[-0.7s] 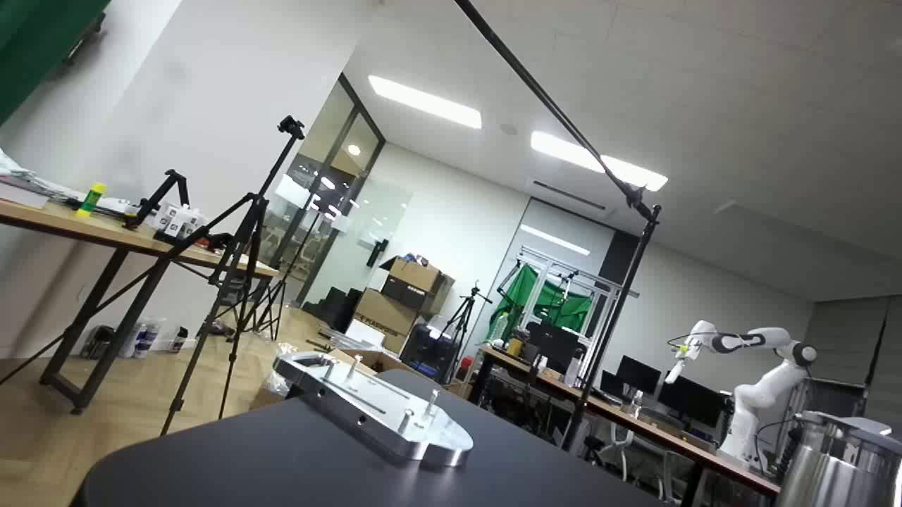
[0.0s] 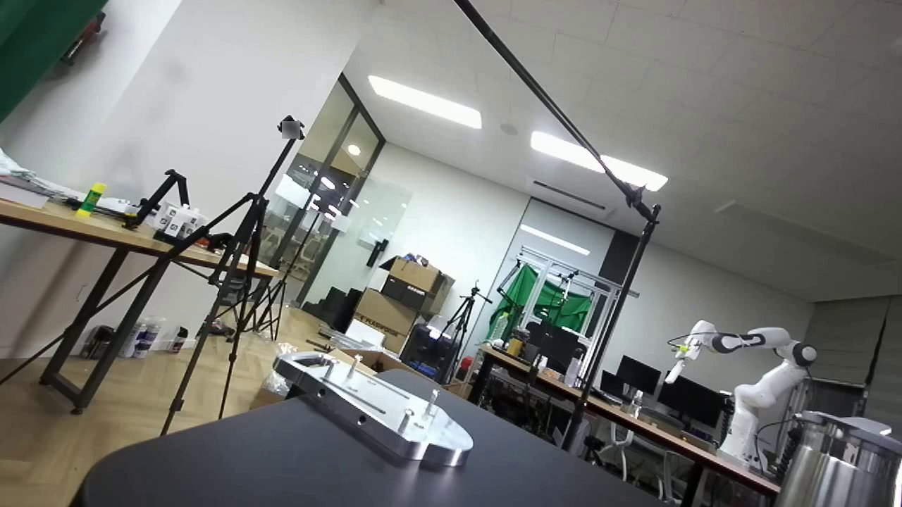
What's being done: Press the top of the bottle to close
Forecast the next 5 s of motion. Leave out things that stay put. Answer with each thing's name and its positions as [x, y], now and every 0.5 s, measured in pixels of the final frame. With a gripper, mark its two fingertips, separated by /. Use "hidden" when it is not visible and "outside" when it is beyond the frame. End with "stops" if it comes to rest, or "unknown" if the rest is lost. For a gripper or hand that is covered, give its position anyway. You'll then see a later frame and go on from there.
gripper: outside outside outside outside outside [901, 391]/[900, 391] [894, 397]/[893, 397] outside/[901, 420] outside outside outside

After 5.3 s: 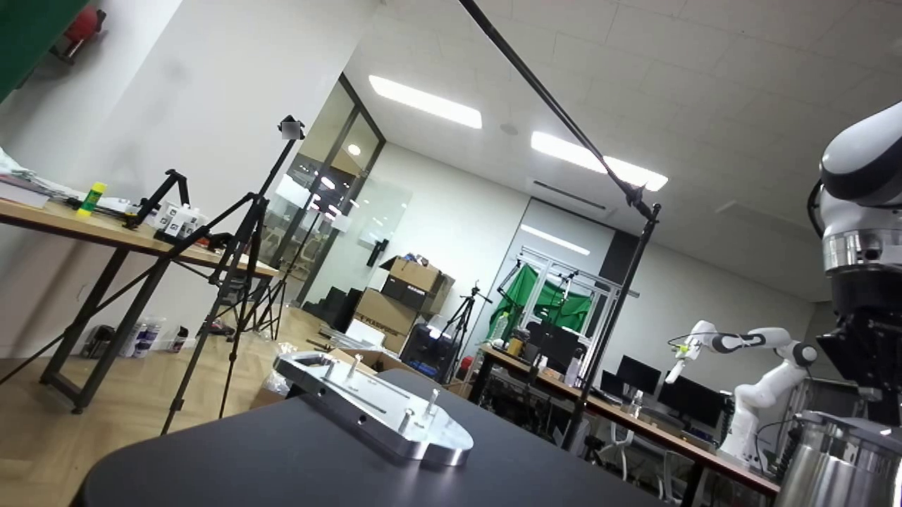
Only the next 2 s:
gripper: [882, 427]/[881, 427] [873, 438]/[873, 438] [869, 428]/[869, 427] outside outside

